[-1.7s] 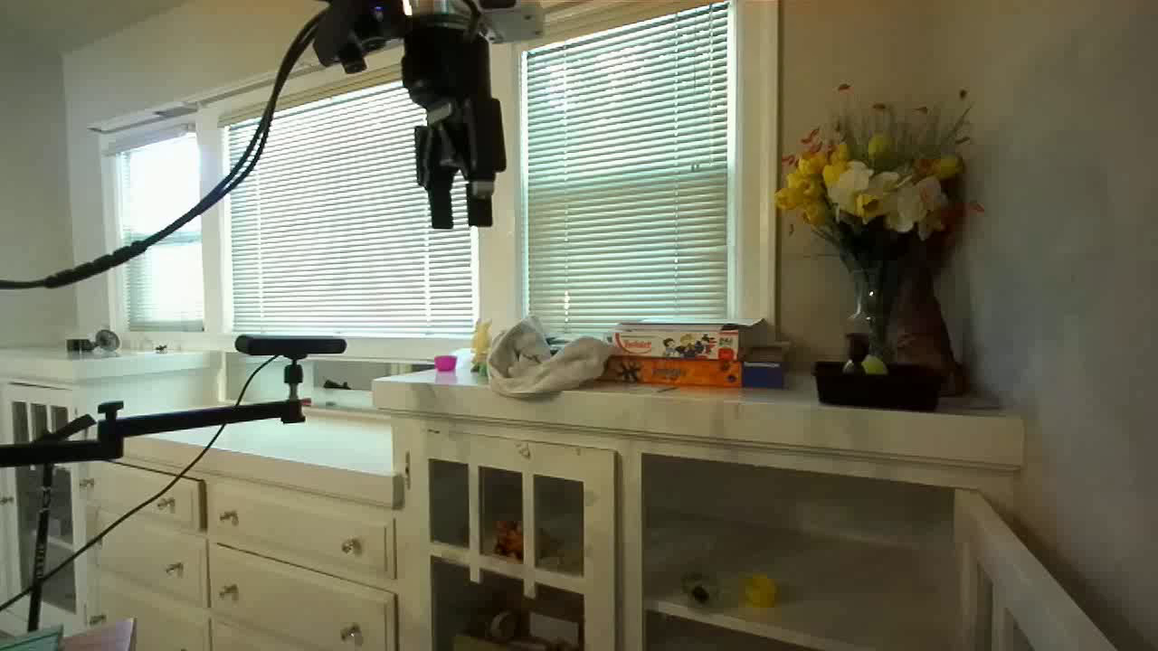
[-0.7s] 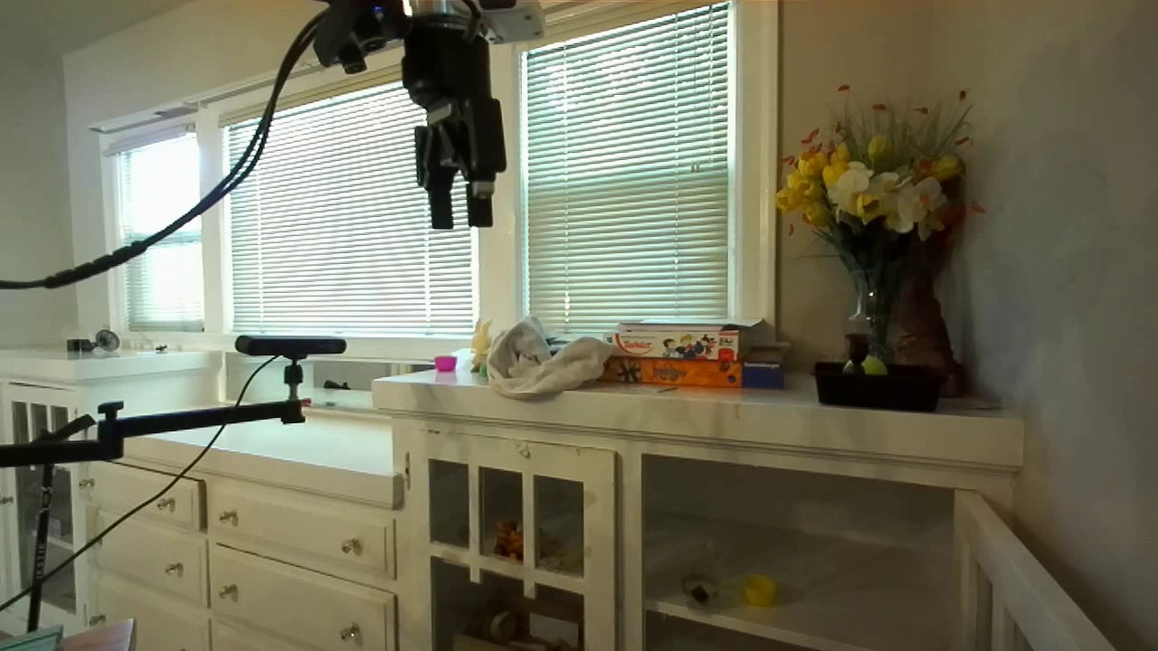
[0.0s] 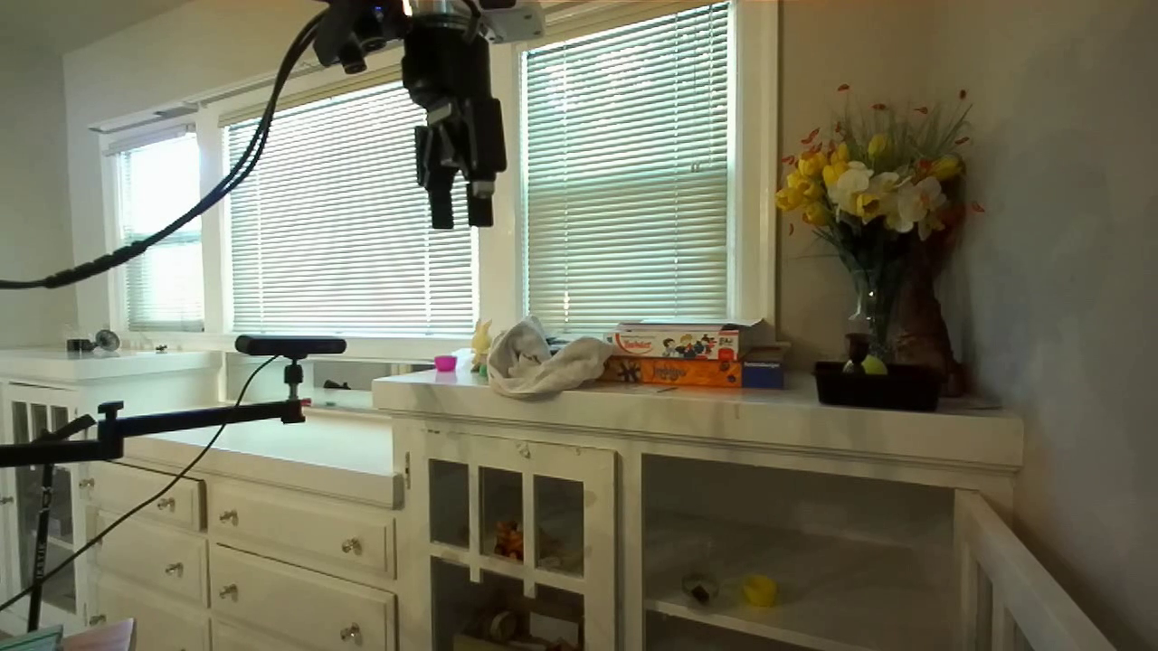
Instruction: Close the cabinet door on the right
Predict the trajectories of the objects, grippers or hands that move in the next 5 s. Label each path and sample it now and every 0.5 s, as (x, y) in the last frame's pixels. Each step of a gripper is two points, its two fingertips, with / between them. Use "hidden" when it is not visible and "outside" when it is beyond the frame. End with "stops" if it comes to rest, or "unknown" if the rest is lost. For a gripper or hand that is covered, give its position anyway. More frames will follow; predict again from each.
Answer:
gripper: (483, 225)/(449, 229) (517, 210)/(479, 217) (604, 197)/(558, 207) (709, 207)/(653, 218) (766, 222)/(705, 231) (830, 249)/(768, 255) (938, 309)/(874, 301) (1038, 362)/(970, 344) (1122, 427)/(1047, 402) outside/(1090, 463) (1156, 549)/(1093, 505)

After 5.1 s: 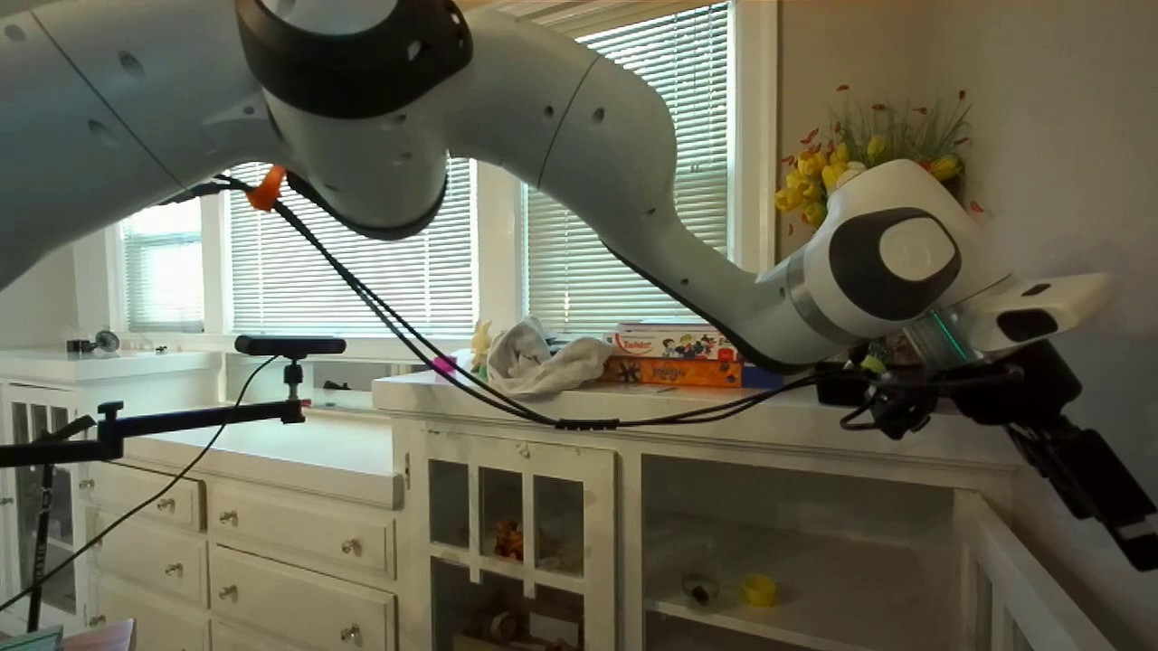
white glass-paned cabinet door: (1019, 593) (1019, 593) (1019, 593) (1019, 593) (1019, 593) (1009, 592) (984, 589) (976, 587) (972, 586) (972, 586) (957, 588)
gripper: (1156, 561)/(1095, 515) (1155, 566)/(1094, 519) outside/(1117, 540) outside/(1153, 603) outside outside (1011, 639)/(1010, 638) (1061, 588)/(1060, 588) (1112, 589)/(1111, 588) outside outside

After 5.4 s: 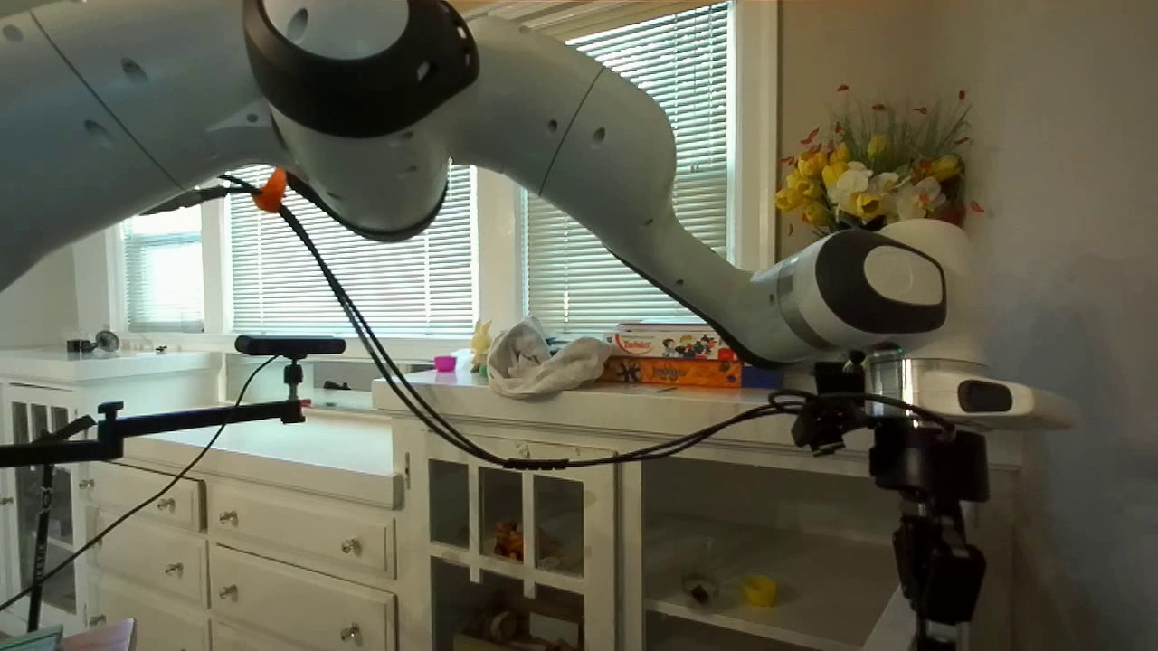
white glass-paned cabinet door: (928, 591) (907, 591) (883, 589) (849, 585) (830, 582) (825, 580) (825, 580) (825, 580) (825, 580) (820, 578) (808, 570)
gripper: outside outside (871, 646)/(870, 646) (816, 598)/(816, 597) (782, 568)/(782, 568) (856, 540)/(841, 533) (925, 552)/(924, 552) (906, 606)/(905, 606) (852, 616)/(851, 616) (814, 618)/(814, 617) (732, 602)/(732, 601)

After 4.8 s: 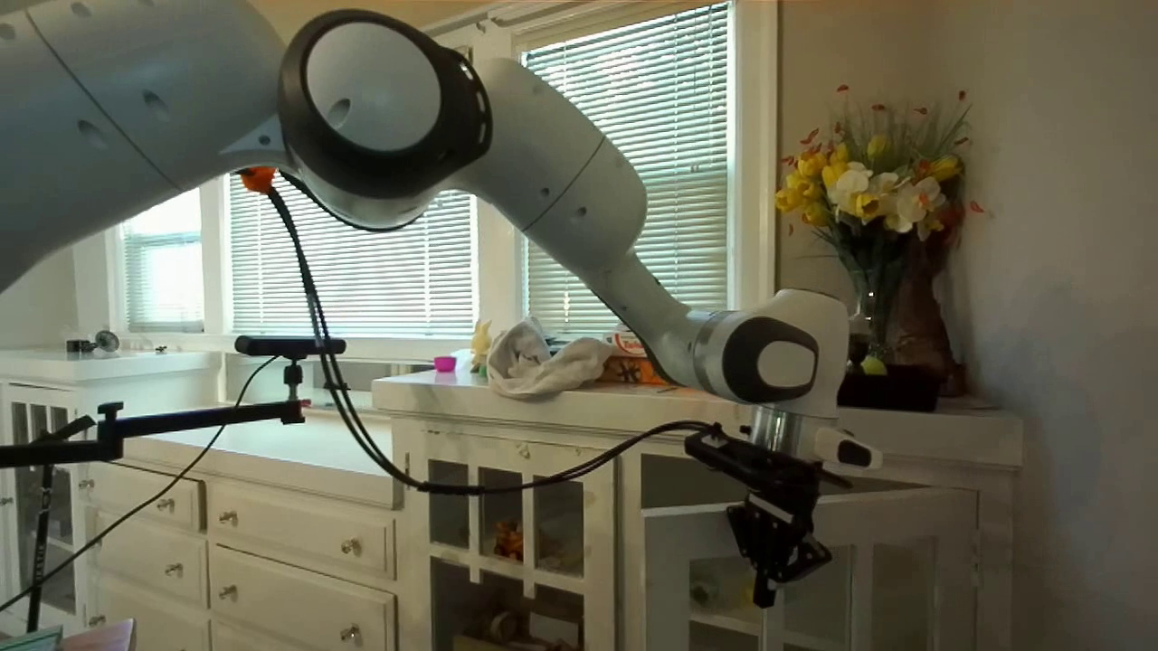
gripper: (766, 607)/(765, 607) (700, 588)/(700, 587) (695, 557)/(695, 557) (694, 542)/(693, 541) (695, 542)/(695, 542) (689, 541)/(688, 541) (687, 539)/(686, 539) (689, 537)/(689, 537) (696, 544)/(696, 544) (742, 551)/(742, 551) (768, 518)/(767, 517)

